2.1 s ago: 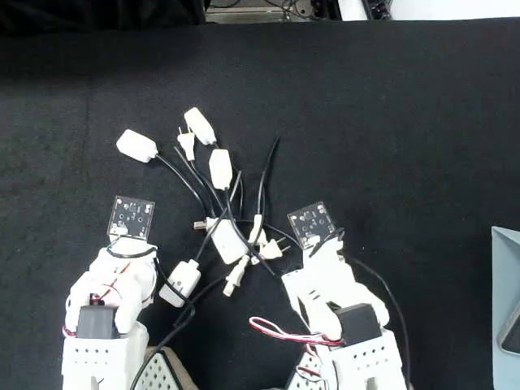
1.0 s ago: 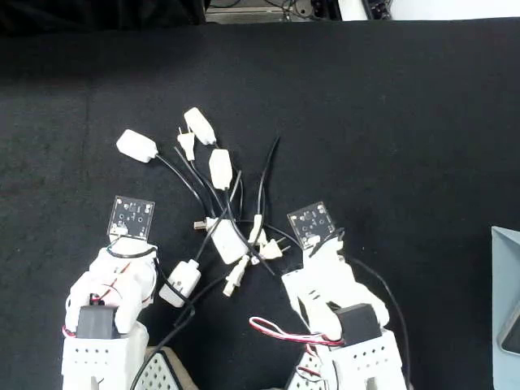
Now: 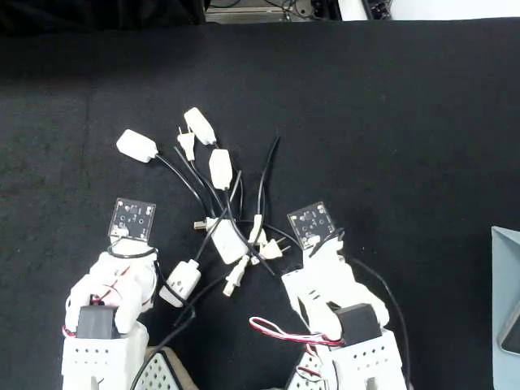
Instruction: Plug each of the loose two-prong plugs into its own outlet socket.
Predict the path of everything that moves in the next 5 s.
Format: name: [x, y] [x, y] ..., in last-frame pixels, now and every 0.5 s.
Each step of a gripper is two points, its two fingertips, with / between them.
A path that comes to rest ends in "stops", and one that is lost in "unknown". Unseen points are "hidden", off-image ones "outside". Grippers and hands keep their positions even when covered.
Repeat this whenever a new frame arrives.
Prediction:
white two-prong plug with black cord: [262, 203] [262, 203] [262, 203] [262, 203] [261, 205] [260, 206] [260, 209] [261, 214] [257, 216] [248, 222] [240, 223]
white two-prong plug with black cord: [247, 253] [247, 253] [247, 253] [247, 253] [247, 253] [247, 253] [251, 256] [261, 263] [262, 266] [259, 269] [254, 272]
white outlet socket with black cord: [228, 191] [228, 191] [228, 191] [228, 191] [228, 191] [228, 191] [228, 191] [228, 192] [226, 193] [221, 197] [212, 202]
left gripper: [135, 266]/[141, 267] [126, 266]/[133, 267] [118, 266]/[124, 267] [109, 266]/[115, 266] stops
right gripper: [309, 265]/[315, 262] [306, 244]/[313, 242] [302, 224]/[311, 221] [299, 203]/[309, 200] [277, 212]/[294, 207] [255, 221]/[280, 214] [245, 228]/[273, 220] [252, 234]/[276, 227] [253, 236]/[269, 230] [245, 239]/[258, 235] [240, 242]/[251, 237]

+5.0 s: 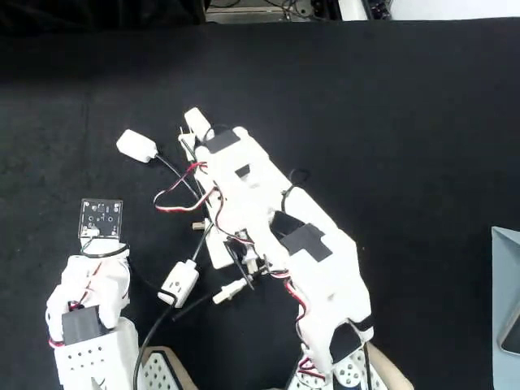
white two-prong plug with black cord: [240, 223] [229, 197] [305, 180] [315, 207] [309, 216] [306, 220] [308, 219] [313, 218] [314, 222] stops
white outlet socket with black cord: [212, 202] [210, 195] stops
right gripper: [240, 242]/[251, 237] [229, 215]/[240, 210] [307, 198]/[318, 196] [318, 226]/[329, 223] [314, 237]/[325, 233] [311, 240]/[323, 235] [314, 240]/[325, 236] [318, 240]/[329, 236] [317, 244]/[329, 240] stops

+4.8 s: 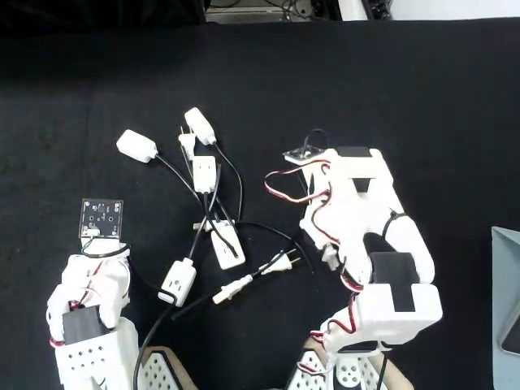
white two-prong plug with black cord: [314, 224] [312, 227] [311, 227] hidden hidden hidden [221, 209] [242, 192] [250, 186] stops
left gripper: [109, 266]/[115, 266] [109, 266]/[115, 266] [109, 266]/[115, 266] [105, 227]/[124, 223] [112, 196]/[140, 192] [163, 203]/[187, 212] [183, 212]/[210, 229] [158, 227]/[194, 240] [153, 243]/[191, 256] [162, 260]/[197, 274] [168, 275]/[197, 287]
right gripper: [318, 245]/[329, 241] [315, 247]/[328, 243] [315, 249]/[327, 245] [290, 223]/[300, 218] [266, 206]/[275, 200] [246, 223]/[254, 215] [241, 228]/[249, 220] [258, 216]/[267, 208] [265, 211]/[274, 203] stops

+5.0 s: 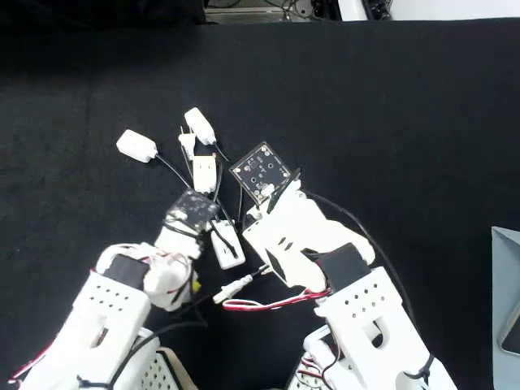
white two-prong plug with black cord: [250, 187] [250, 187] [250, 187] [250, 188] [250, 188] [250, 188] [250, 188] [185, 214] [140, 211] [129, 216] [119, 221]
white outlet socket with black cord: [184, 259] [174, 256] [162, 245] [162, 245] [162, 245] [159, 210] [171, 212] stops
white outlet socket with black cord: [208, 193] [206, 193] [204, 193] [204, 193] [204, 193] [194, 174] stops
left gripper: [168, 275]/[197, 287] [154, 265]/[173, 279] [141, 245]/[160, 259] [143, 247]/[160, 263] [142, 249]/[158, 267] [138, 217]/[160, 232] [136, 214]/[170, 227] [75, 218]/[111, 227] [62, 232]/[93, 233] [66, 231]/[97, 232] [70, 229]/[101, 231]
right gripper: [264, 212]/[273, 204] [264, 212]/[273, 204] [264, 212]/[273, 204] [264, 213]/[273, 205] [264, 214]/[273, 206] [264, 214]/[273, 206] [264, 214]/[273, 206] [210, 231]/[216, 221] [165, 225]/[171, 215] [157, 228]/[162, 219] [149, 232]/[154, 222]

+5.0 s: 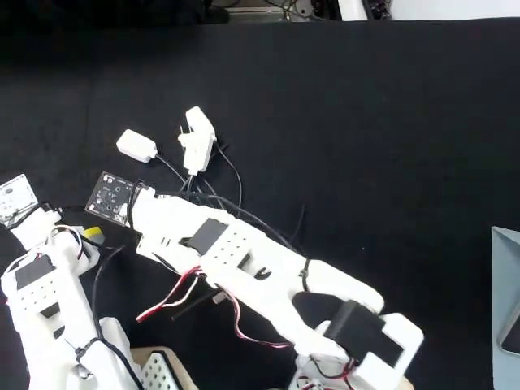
white two-prong plug with black cord: [119, 221] [119, 228] [120, 234] [116, 230] [112, 243] [124, 254] [162, 232] [201, 166] [240, 101] [250, 94] [253, 100]
white outlet socket with black cord: [171, 212] [171, 212] [171, 212] [171, 212] [163, 215] [157, 214] [177, 195] [230, 159] [282, 123] [292, 115] [292, 115]
white outlet socket with black cord: [194, 174] [194, 174] [194, 174] [194, 174] [190, 175] [191, 182] [197, 190] stops
right gripper: [149, 232]/[154, 222] [150, 234]/[155, 225] [151, 237]/[156, 227] [148, 234]/[153, 224] [143, 239]/[148, 229] [143, 239]/[151, 231] [166, 217]/[176, 212] [210, 175]/[222, 169] [254, 132]/[269, 126] [246, 176]/[265, 168] [229, 239]/[252, 228]

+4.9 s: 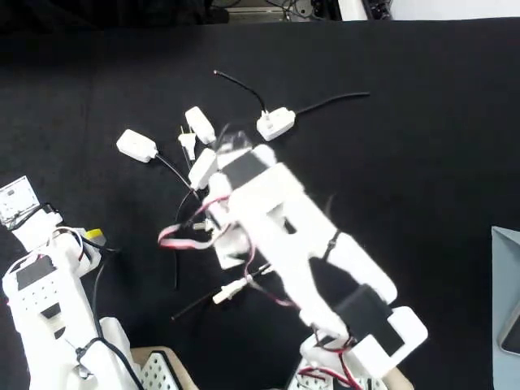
white two-prong plug with black cord: [258, 268] [258, 268] [258, 268] [254, 271] [250, 274] [246, 276] [245, 277] [250, 274] [283, 248] [301, 221] [303, 215]
white two-prong plug with black cord: [244, 279] [244, 279] [242, 277] [242, 277] [241, 277] [240, 276] [239, 276] [234, 274] [242, 275] [254, 269] [257, 268]
right gripper: [231, 231]/[253, 221] [223, 271]/[245, 258] [234, 283]/[253, 270] [242, 278]/[258, 267] [249, 274]/[263, 263] [257, 269]/[268, 260] [253, 267]/[261, 262] [262, 256]/[269, 251] [288, 221]/[296, 218] [295, 198]/[302, 196] [295, 210]/[310, 207]

